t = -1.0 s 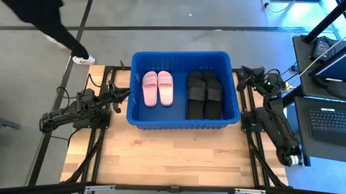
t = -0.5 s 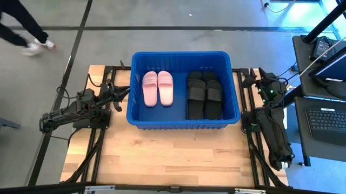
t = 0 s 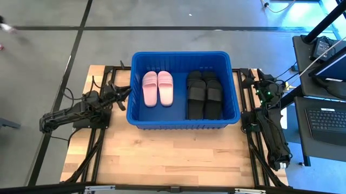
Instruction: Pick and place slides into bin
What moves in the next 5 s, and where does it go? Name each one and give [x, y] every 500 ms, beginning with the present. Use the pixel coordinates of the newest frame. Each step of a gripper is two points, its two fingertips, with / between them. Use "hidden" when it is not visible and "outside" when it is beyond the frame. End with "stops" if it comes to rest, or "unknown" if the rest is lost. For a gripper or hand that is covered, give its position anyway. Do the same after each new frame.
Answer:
left gripper: [130, 86]/[132, 89] [122, 79]/[125, 81] [117, 77]/[120, 78] stops

